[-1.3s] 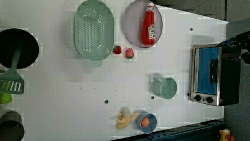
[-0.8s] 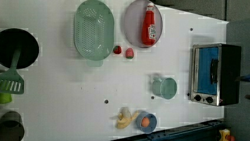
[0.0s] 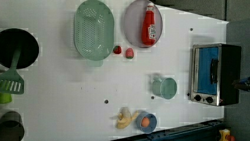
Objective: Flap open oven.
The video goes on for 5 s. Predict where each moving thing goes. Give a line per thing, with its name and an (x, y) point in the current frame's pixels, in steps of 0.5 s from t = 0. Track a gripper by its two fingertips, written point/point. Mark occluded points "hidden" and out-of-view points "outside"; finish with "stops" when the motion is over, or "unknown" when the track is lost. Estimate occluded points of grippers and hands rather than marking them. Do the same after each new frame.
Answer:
blue oven door with black handle: (208, 71) (208, 71) (208, 71) (208, 71) (208, 71) (208, 71) (208, 71) (206, 71) (199, 70) (188, 70) (186, 70)
robot gripper: (232, 83)/(235, 86) (240, 78)/(241, 81) (238, 75)/(238, 77) (228, 73)/(228, 75) (219, 73)/(219, 75) (216, 73)/(216, 75) (213, 72)/(213, 74) (208, 70)/(208, 72) (193, 69)/(193, 71) (176, 70)/(176, 72) (173, 69)/(173, 71)

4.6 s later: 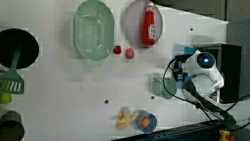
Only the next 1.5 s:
robot gripper: (175, 70)/(175, 72) (173, 69)/(173, 71) (171, 64)/(171, 67) (182, 59)/(183, 62)

